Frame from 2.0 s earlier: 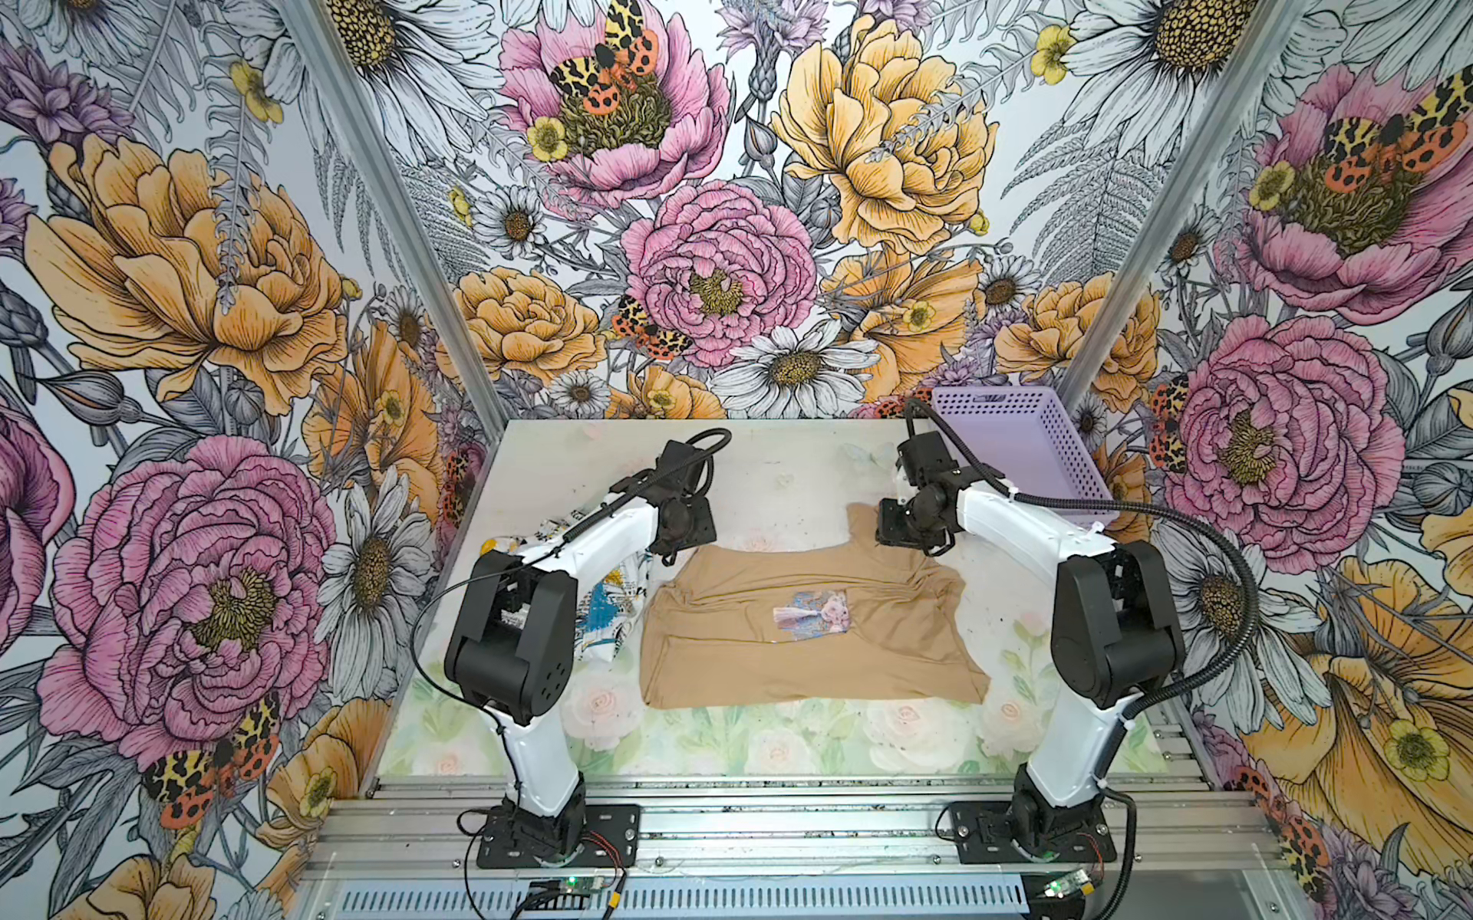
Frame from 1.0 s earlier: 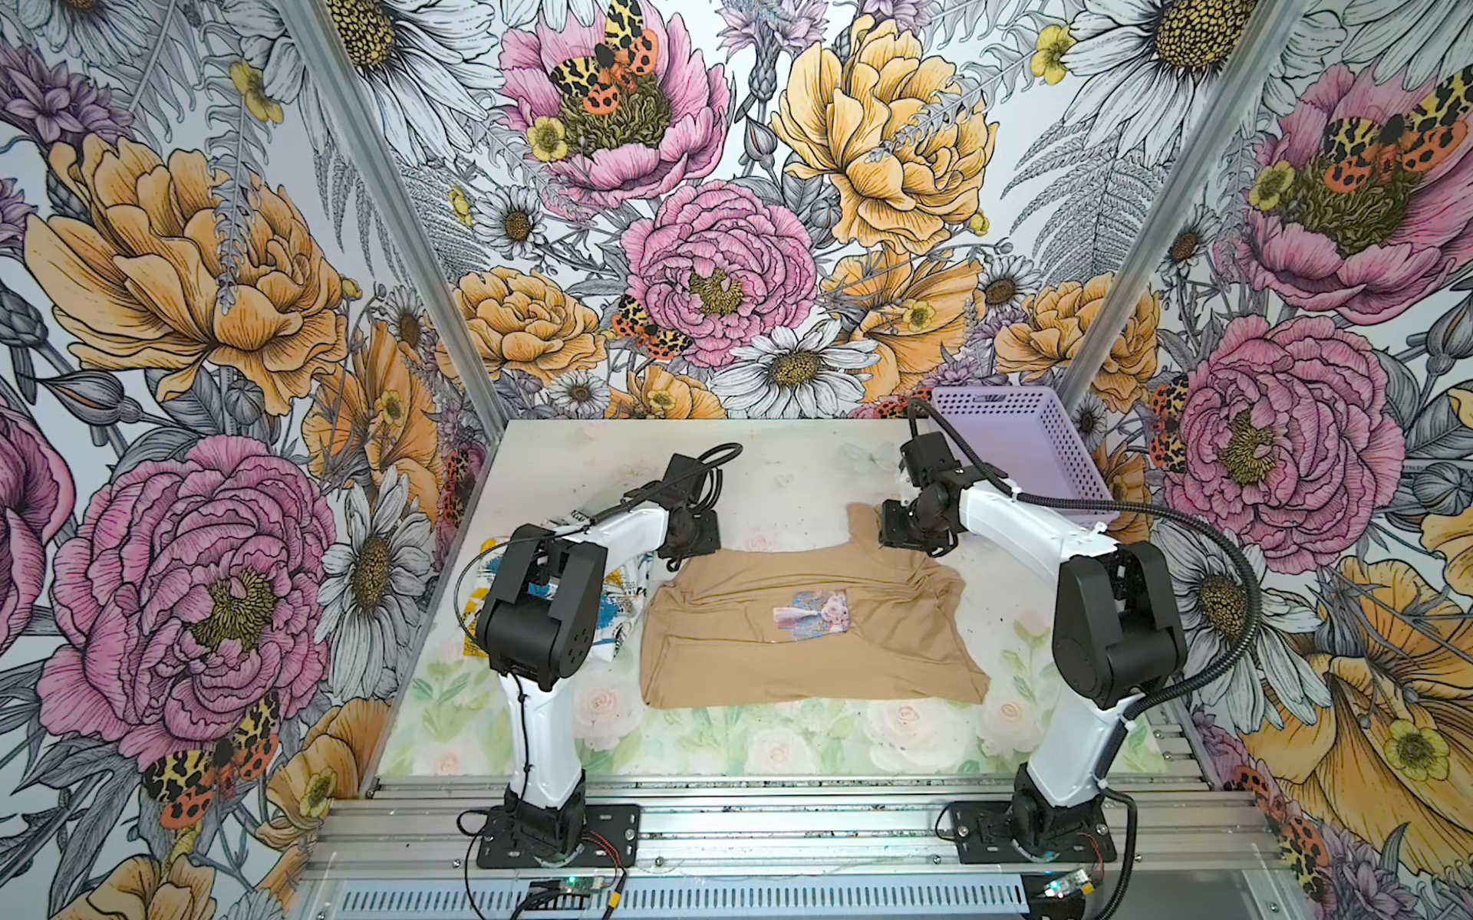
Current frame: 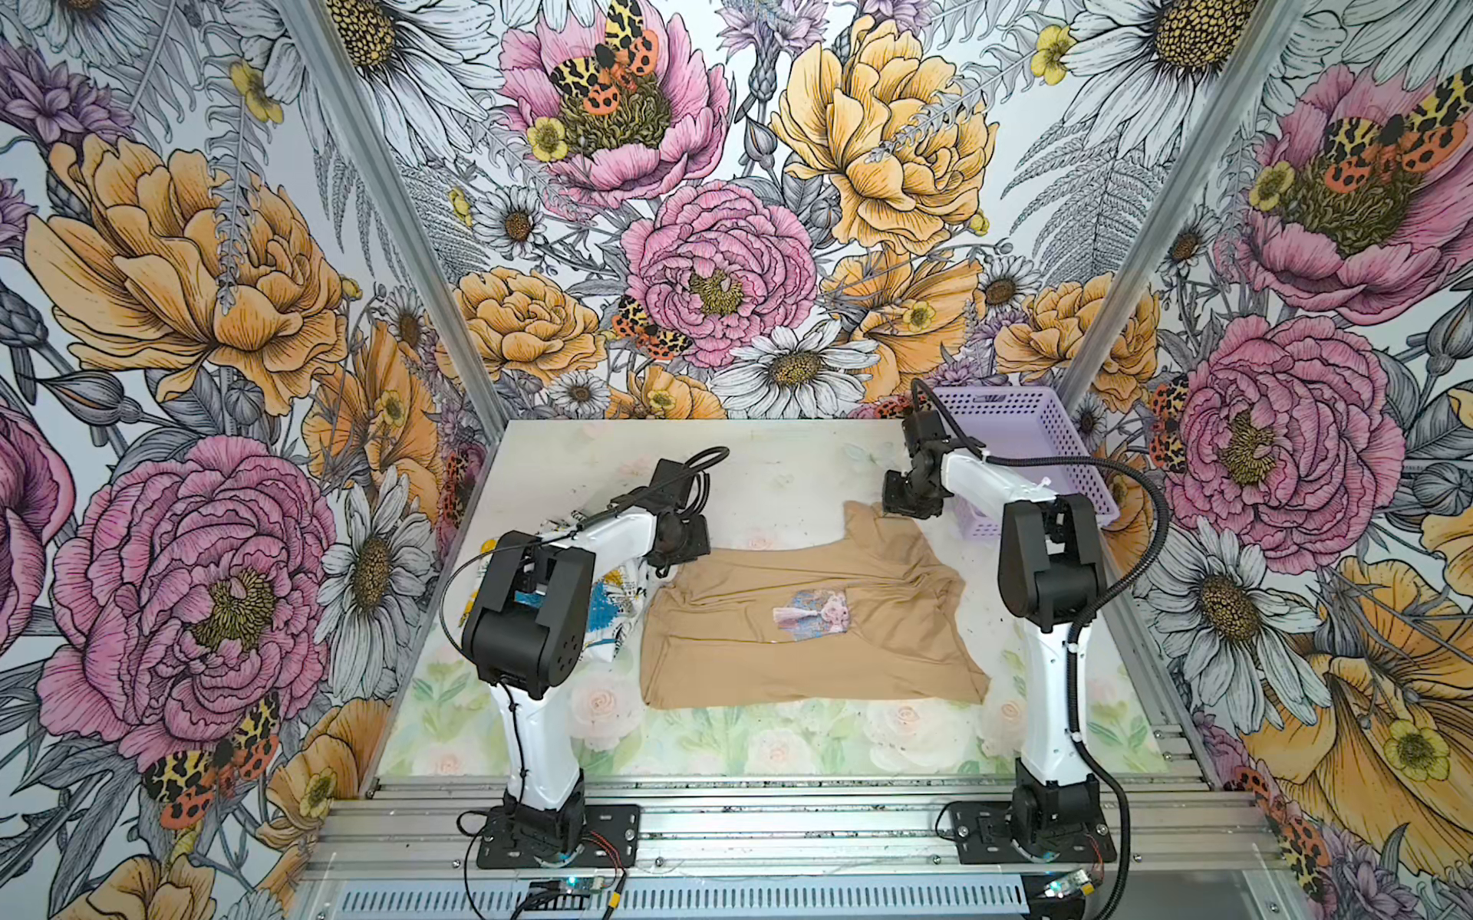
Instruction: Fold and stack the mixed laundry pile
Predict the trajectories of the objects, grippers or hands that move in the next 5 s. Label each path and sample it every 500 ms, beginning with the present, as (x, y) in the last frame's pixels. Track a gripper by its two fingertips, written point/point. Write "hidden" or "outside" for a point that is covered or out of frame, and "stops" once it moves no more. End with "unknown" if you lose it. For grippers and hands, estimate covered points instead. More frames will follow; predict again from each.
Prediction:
left gripper: (695, 557)/(702, 554) (695, 557)/(702, 554) (695, 557)/(702, 554) (694, 546)/(701, 544) (690, 542)/(697, 540) (684, 553)/(691, 551) (685, 540)/(692, 538) (688, 524)/(694, 522) (680, 534)/(687, 532) (672, 544)/(679, 542) (664, 573)/(671, 571)
right gripper: (886, 508)/(907, 517) (879, 505)/(900, 513) (876, 503)/(891, 508) (884, 484)/(892, 488) (893, 487)/(899, 489) (900, 521)/(907, 523) (902, 506)/(909, 509) (897, 485)/(904, 487) (902, 506)/(909, 508) (907, 527)/(914, 529) (918, 560)/(924, 563)

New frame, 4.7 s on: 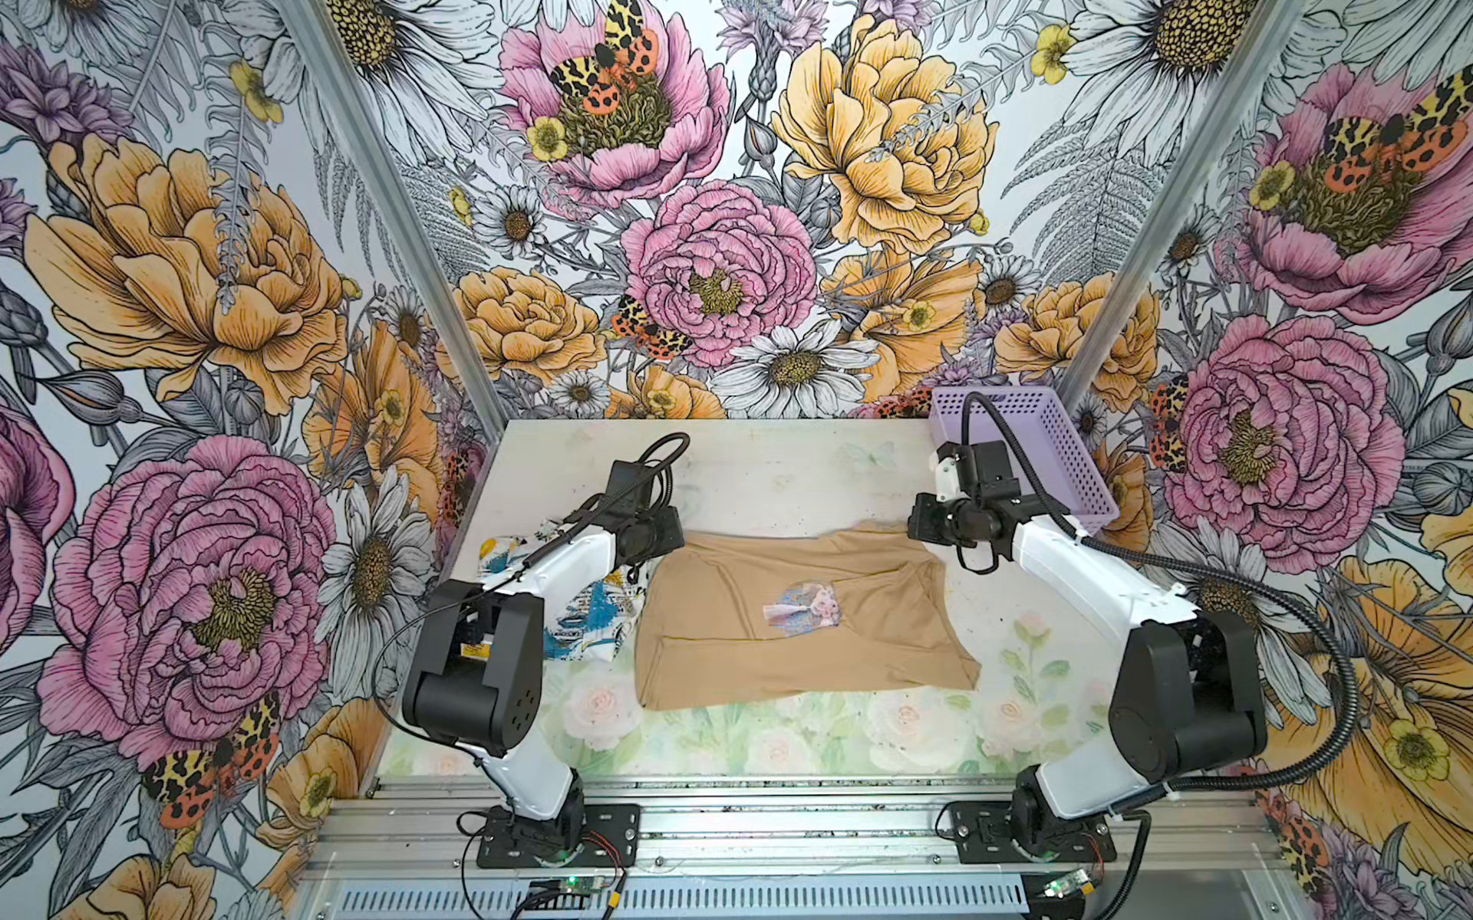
left gripper: (670, 547)/(677, 545) (660, 586)/(667, 584) (663, 616)/(670, 614) (667, 629)/(674, 627) (664, 632)/(677, 625) (661, 630)/(681, 619) stops
right gripper: (909, 534)/(916, 536) (923, 573)/(928, 577) (937, 612)/(941, 616) (941, 638)/(946, 642) (936, 630)/(946, 641) (887, 574)/(903, 590) (864, 573)/(881, 586) (861, 622)/(879, 634) (859, 622)/(877, 634) stops

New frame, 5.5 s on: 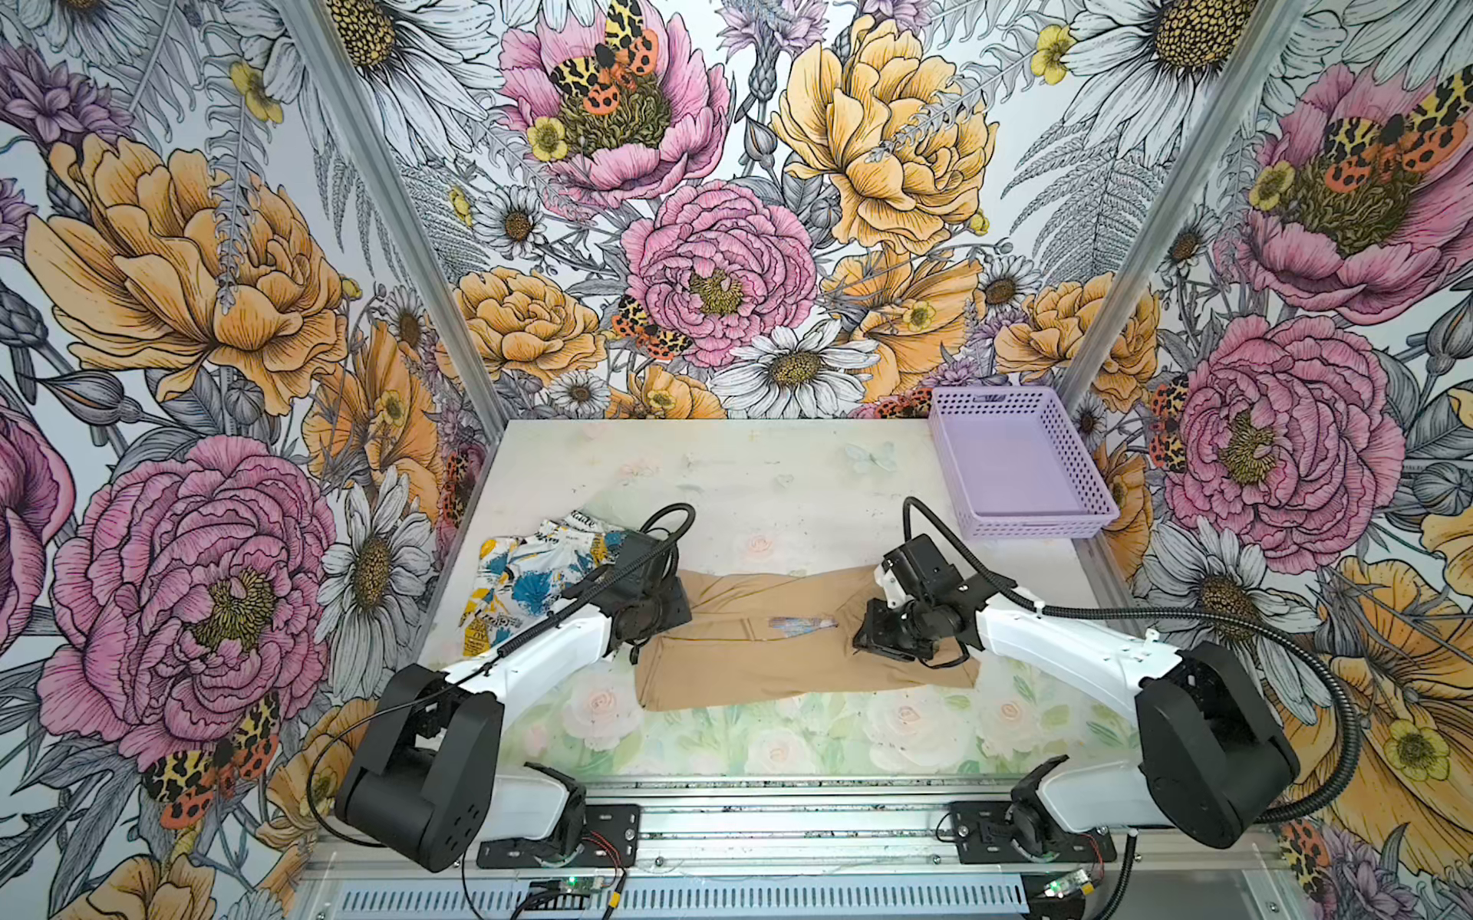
left gripper: (667, 628)/(691, 616) (667, 628)/(691, 616) (667, 628)/(691, 616) (667, 630)/(691, 619) (667, 632)/(688, 621) (667, 632)/(688, 621) (667, 632)/(688, 621) (670, 632)/(691, 623) (663, 628)/(686, 616) (676, 607)/(696, 597) (684, 591)/(697, 586)
right gripper: (854, 642)/(861, 646) (863, 637)/(870, 642) (872, 632)/(879, 637) (879, 630)/(886, 637) (886, 642)/(893, 649) (885, 651)/(892, 658) (884, 669)/(891, 676) (898, 642)/(905, 649) (905, 644)/(916, 655) (900, 588)/(914, 598) (907, 564)/(919, 571)

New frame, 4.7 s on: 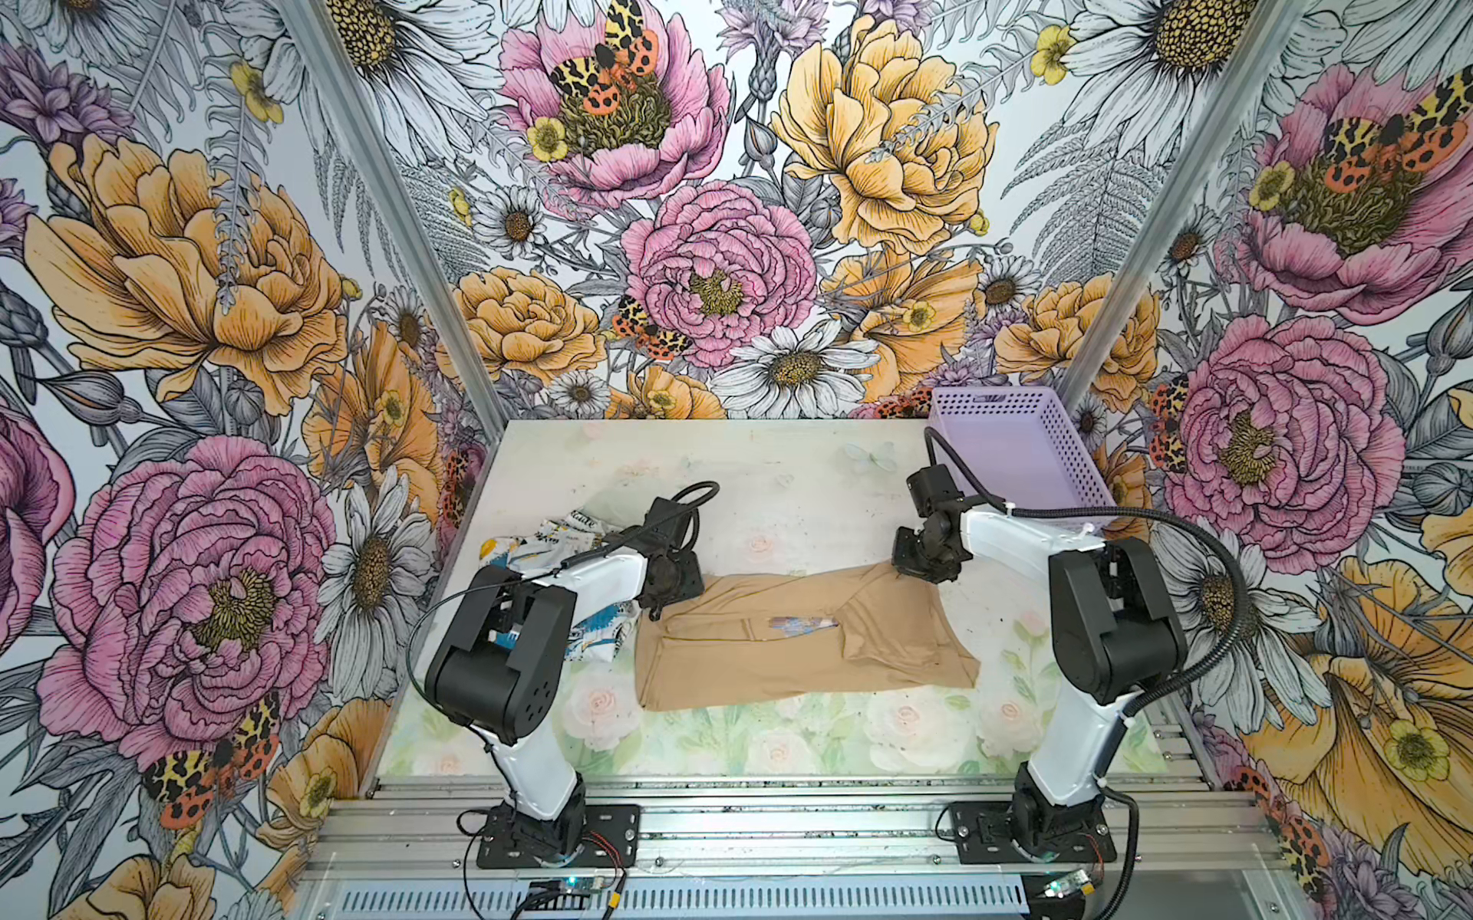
tan printed T-shirt: (806, 630) (813, 626) (815, 619) (815, 615) (815, 612) (805, 587) (790, 594) (782, 614) stops
left gripper: (681, 598)/(700, 589) (686, 586)/(695, 584) (688, 584)/(697, 582) (695, 585)/(704, 583) (702, 586)/(711, 584) (720, 621)/(727, 618) (745, 664)/(752, 658) (735, 691)/(743, 678) (691, 660)/(707, 644) (686, 685)/(705, 670) (691, 706)/(709, 694)
right gripper: (898, 566)/(914, 575) (914, 563)/(923, 568) (914, 552)/(923, 557) (909, 550)/(918, 554) (905, 547)/(914, 552) (846, 495)/(852, 500) (789, 479)/(798, 484) (777, 489)/(792, 499) (808, 577)/(826, 591) (809, 666)/(829, 676) (816, 717)/(836, 725)

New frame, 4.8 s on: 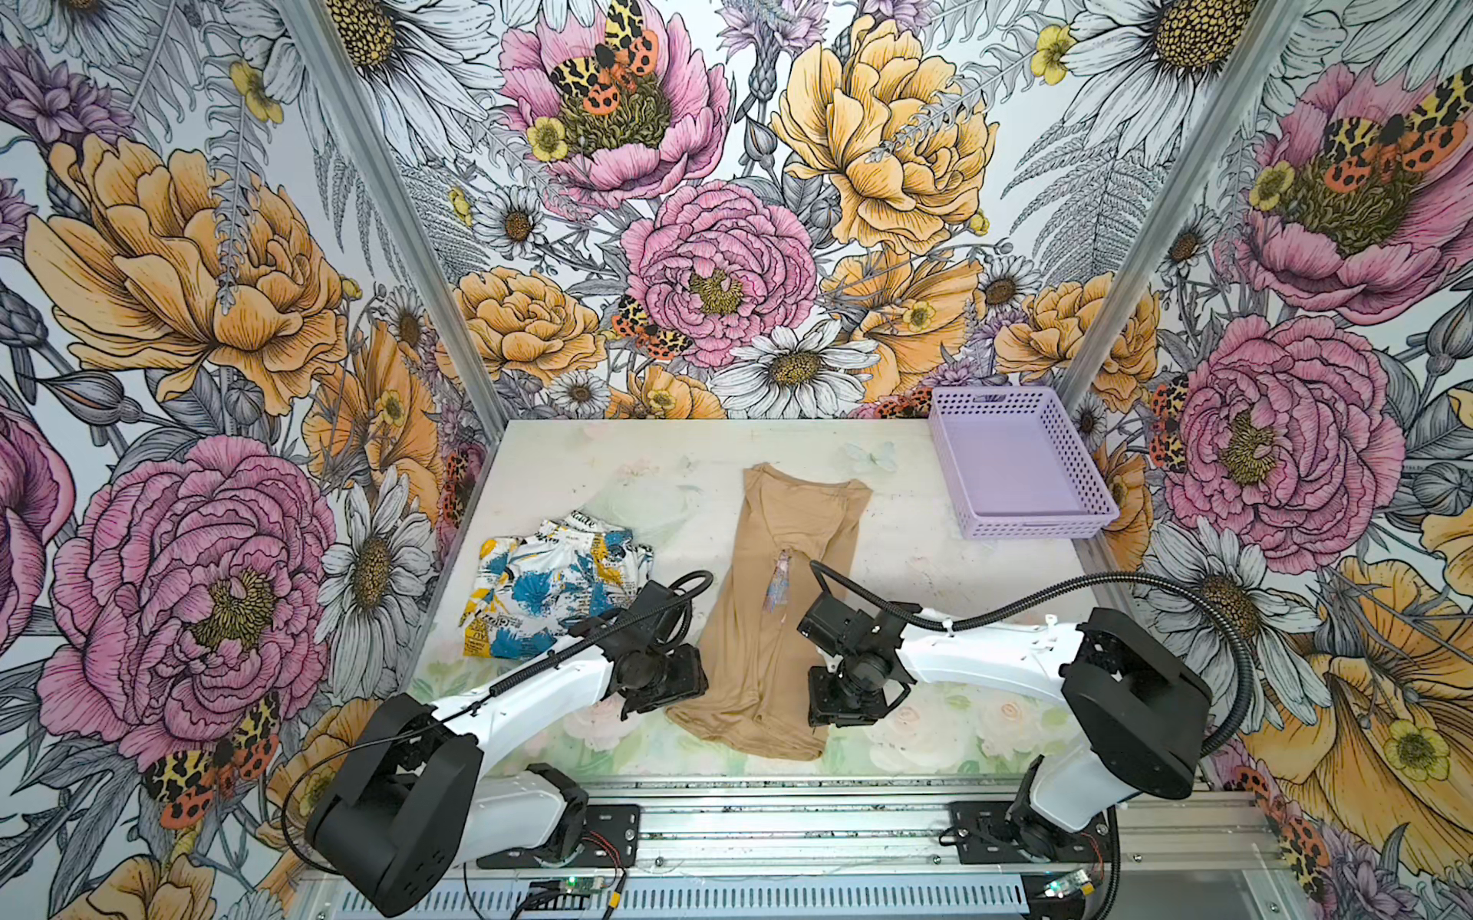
tan printed T-shirt: (780, 616) (784, 620) (789, 623) (789, 623) (789, 623) (790, 617) (791, 610) (792, 603) (792, 588) (792, 573) (792, 561)
left gripper: (684, 699)/(704, 685) (701, 717)/(716, 707) (719, 735)/(727, 729) (719, 746)/(728, 741) (709, 742)/(716, 737) (713, 722)/(719, 718) (720, 699)/(727, 695) (727, 676)/(734, 672) (727, 637)/(734, 633) (727, 597)/(734, 594) (725, 565)/(737, 561)
right gripper: (810, 720)/(831, 727) (825, 714)/(845, 723) (839, 707)/(858, 718) (850, 732)/(863, 740) (846, 735)/(854, 740) (847, 719)/(853, 723) (849, 700)/(855, 704) (852, 681)/(856, 685) (852, 642)/(857, 647) (852, 604)/(858, 608) (850, 570)/(861, 577)

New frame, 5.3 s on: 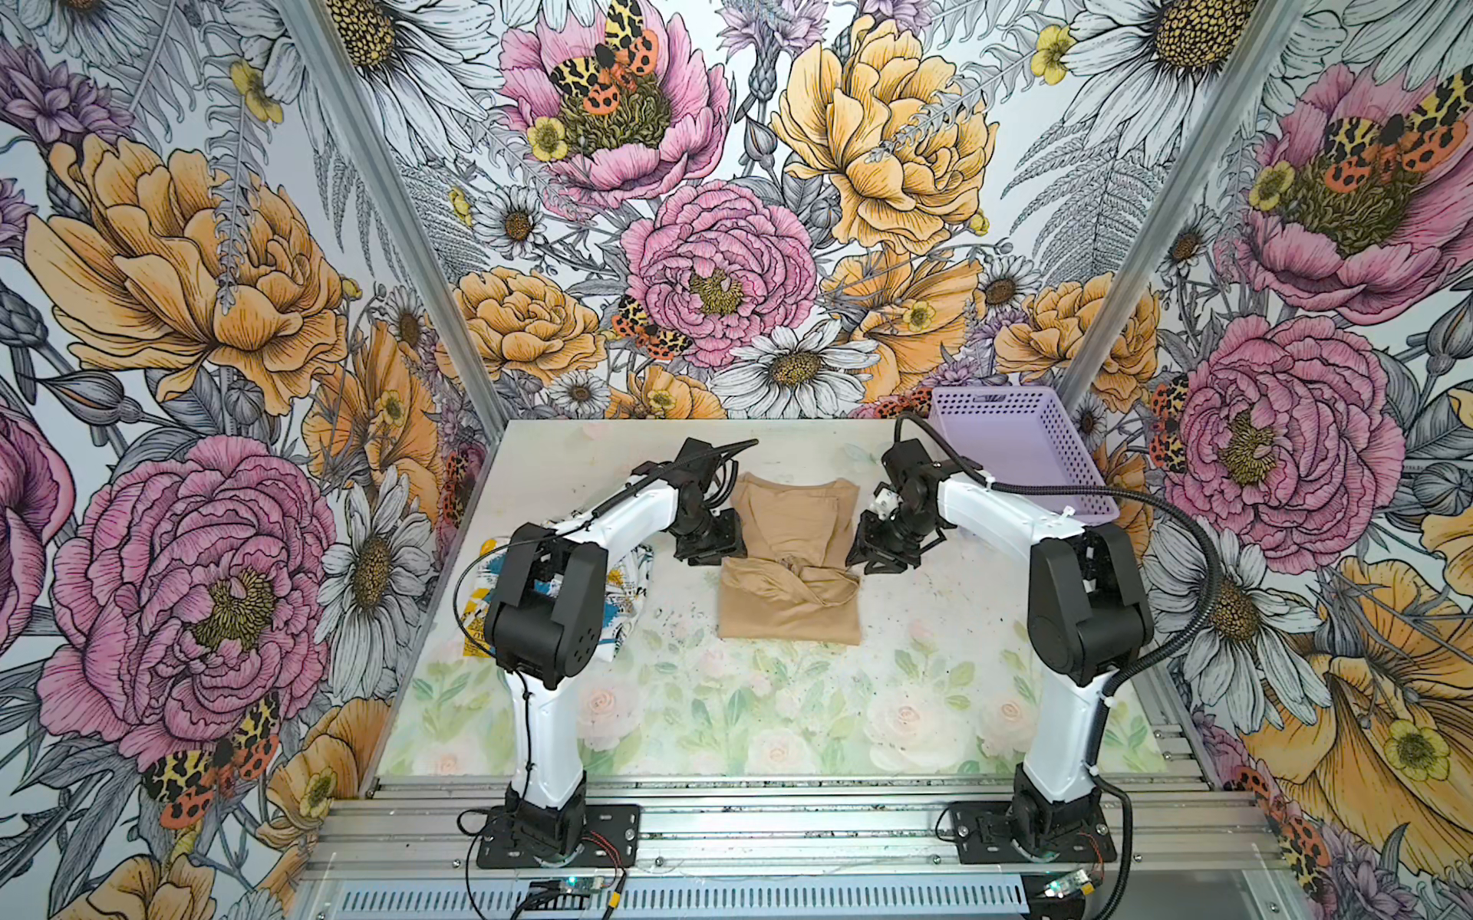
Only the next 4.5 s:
left gripper: (720, 563)/(746, 554) (725, 592)/(755, 581) (722, 590)/(752, 579) (717, 577)/(744, 566) (721, 570)/(748, 559) (730, 557)/(757, 547) (734, 561)/(749, 557) (732, 566)/(739, 563) (712, 562)/(730, 558) (707, 613)/(727, 604)
right gripper: (845, 561)/(868, 575) (812, 594)/(838, 608) (796, 579)/(820, 591) (801, 541)/(821, 554) (808, 538)/(824, 550) (813, 552)/(824, 559) (819, 557)/(829, 564) (822, 559)/(831, 566) (822, 557)/(838, 568) (830, 592)/(854, 605)

